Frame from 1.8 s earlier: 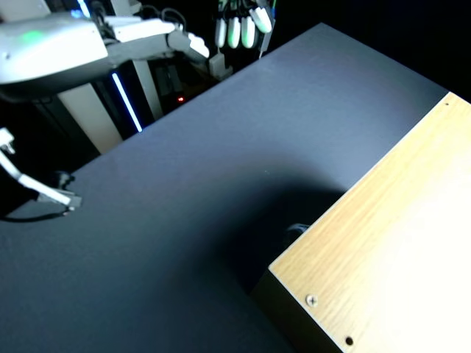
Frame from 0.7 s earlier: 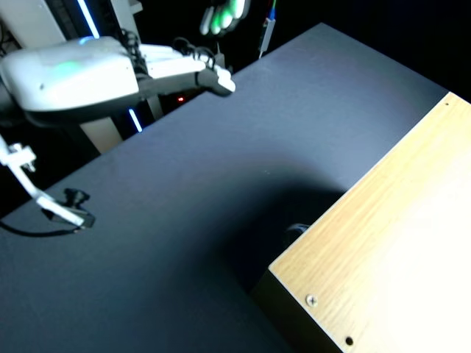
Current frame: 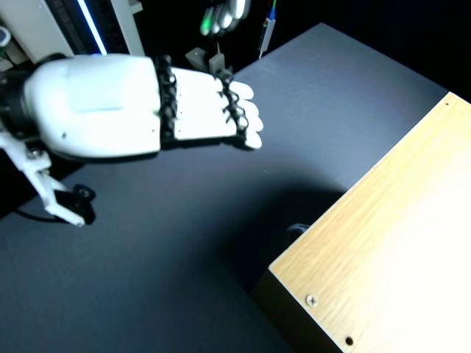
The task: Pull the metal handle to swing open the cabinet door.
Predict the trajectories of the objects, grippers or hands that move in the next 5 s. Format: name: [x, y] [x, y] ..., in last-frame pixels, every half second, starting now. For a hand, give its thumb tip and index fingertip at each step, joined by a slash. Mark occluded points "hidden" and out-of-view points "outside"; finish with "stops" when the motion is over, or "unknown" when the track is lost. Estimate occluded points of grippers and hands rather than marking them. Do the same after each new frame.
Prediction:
left robot hand: [188, 77]/[253, 93] [189, 81]/[259, 105] [188, 93]/[258, 129] [187, 117]/[246, 168] [187, 137]/[236, 197] [186, 155]/[229, 217] [186, 173]/[222, 238] [198, 184]/[229, 247] [218, 190]/[246, 249] [237, 193]/[263, 250] [249, 190]/[274, 245]

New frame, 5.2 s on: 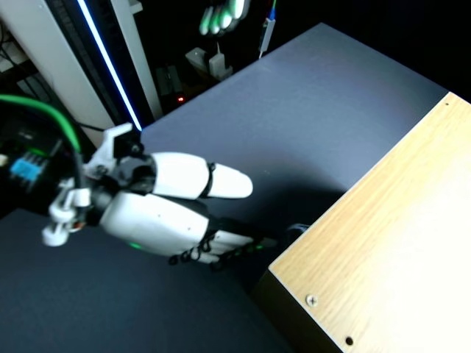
brown cabinet door with metal handle: [322, 216] [322, 216] [322, 216] [322, 216] [319, 206] [312, 191] [308, 182] stops
left robot hand: [252, 188]/[277, 243] [260, 184]/[286, 241] [274, 192]/[296, 249] [269, 201]/[287, 258] [263, 181]/[279, 235] [253, 165]/[266, 217] [246, 152]/[259, 204] [228, 159]/[248, 210] [217, 160]/[240, 211] [199, 164]/[227, 214] [187, 169]/[218, 218]

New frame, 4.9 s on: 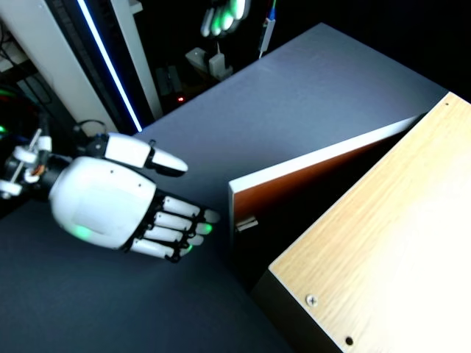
brown cabinet door with metal handle: [309, 184] [309, 184] [309, 184] [309, 184] [309, 184] [309, 184] [309, 184] [308, 175] [307, 159] [306, 145] [309, 132]
left robot hand: [188, 168]/[219, 218] [183, 173]/[217, 220] [179, 179]/[217, 224] [180, 186]/[222, 233] [188, 194]/[229, 244] [196, 202]/[237, 256] [208, 191]/[254, 247] [211, 168]/[260, 219] [204, 145]/[255, 187] [198, 125]/[251, 159] [200, 100]/[255, 127]

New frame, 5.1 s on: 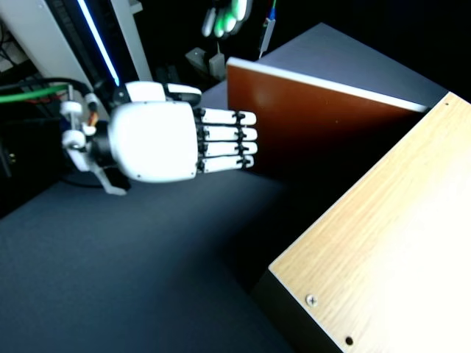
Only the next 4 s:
brown cabinet door with metal handle: [310, 129] [313, 124] [317, 118] [322, 113] [328, 110] [332, 107] stops
left robot hand: [201, 93]/[256, 118] [206, 81]/[260, 102] [212, 71]/[264, 89] [220, 64]/[270, 79] [230, 63]/[278, 76] [240, 63]/[286, 75] [245, 66]/[290, 79] [239, 85]/[288, 100] [221, 78]/[279, 93]

